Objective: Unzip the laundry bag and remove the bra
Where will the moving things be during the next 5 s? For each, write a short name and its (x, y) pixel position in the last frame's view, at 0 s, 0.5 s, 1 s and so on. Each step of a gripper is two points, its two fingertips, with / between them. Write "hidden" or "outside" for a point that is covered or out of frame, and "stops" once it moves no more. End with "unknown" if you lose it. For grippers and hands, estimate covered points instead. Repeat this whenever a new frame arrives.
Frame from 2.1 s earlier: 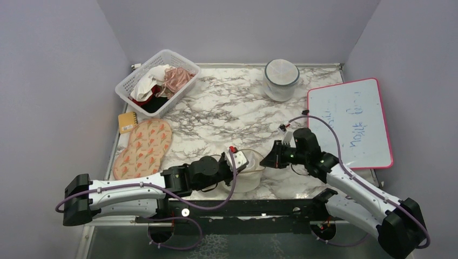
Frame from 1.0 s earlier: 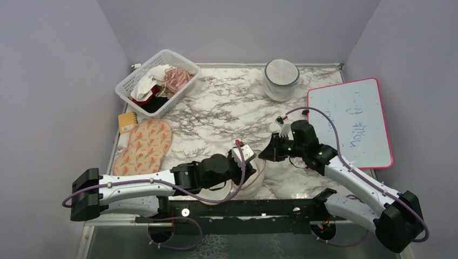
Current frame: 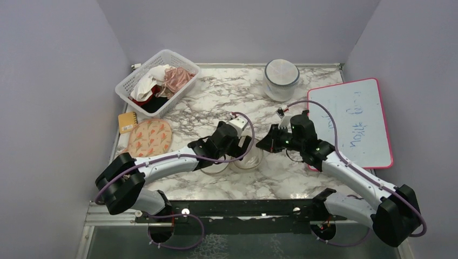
white satin bra: (248, 157) (250, 162) (251, 160) (251, 160) (252, 160) (250, 159) (249, 158) (249, 158) (250, 156) (249, 145) (246, 128)
robot's left gripper: (229, 138)/(245, 148) (243, 153)/(250, 159) (251, 158)/(256, 163) (254, 152)/(263, 160) (255, 153)/(256, 154) (250, 152)/(251, 154) (252, 132)/(254, 135) (242, 140)/(260, 149) (250, 151)/(253, 153) (254, 139)/(255, 141) (248, 110)/(249, 111)
robot's right gripper: (256, 145)/(257, 145) (258, 159)/(259, 159) (262, 155)/(263, 155) (263, 155)/(264, 155) (265, 156)/(265, 156) (266, 149)/(267, 149) (261, 151)/(262, 151) stops

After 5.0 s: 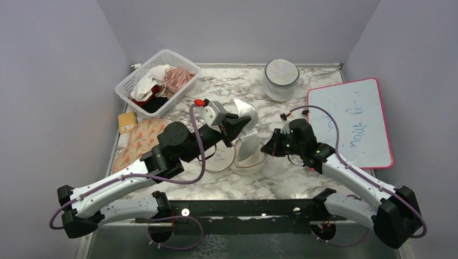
white satin bra: (247, 131) (232, 78) (187, 41) (168, 56) (165, 66) (163, 75) (160, 81) stops
robot's left gripper: (249, 115)/(250, 117) (239, 53)/(241, 54) (182, 12)/(184, 11) (160, 26)/(161, 25) (153, 62)/(154, 61) (148, 88)/(154, 81) (137, 96)/(151, 81) (185, 143)/(200, 138) (192, 167)/(202, 162) (197, 169)/(207, 164) (203, 167)/(208, 164)
robot's right gripper: (261, 149)/(262, 149) (261, 149)/(262, 149) (261, 148)/(262, 148) (260, 146)/(261, 146) (260, 147)/(261, 147) (260, 146)/(261, 146) (262, 146)/(263, 146) (263, 135)/(273, 135) (261, 132)/(279, 131) stops

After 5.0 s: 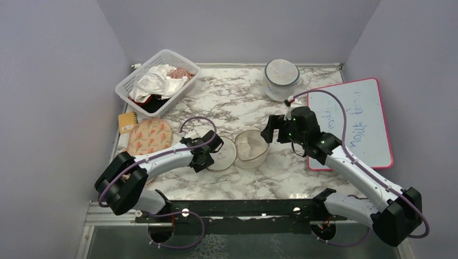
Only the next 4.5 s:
round white mesh laundry bag: (237, 150) (235, 151) (237, 151) (241, 152) (245, 153) (248, 157) stops
robot's left gripper: (202, 167)/(208, 165) (201, 163)/(202, 163) (195, 148)/(197, 147) (216, 139)/(218, 139) (239, 150)/(240, 151) (257, 165)/(258, 166) (260, 170)/(260, 172) (246, 141)/(256, 159) (179, 86)/(200, 89) (128, 39)/(164, 44)
robot's right gripper: (262, 133)/(280, 131) (263, 134)/(281, 132) (264, 133)/(282, 131) (265, 134)/(283, 132) (266, 134)/(284, 132) (270, 132)/(289, 131) (280, 129)/(299, 128) (281, 129)/(300, 128) (279, 123)/(301, 118) (305, 92)/(333, 84)

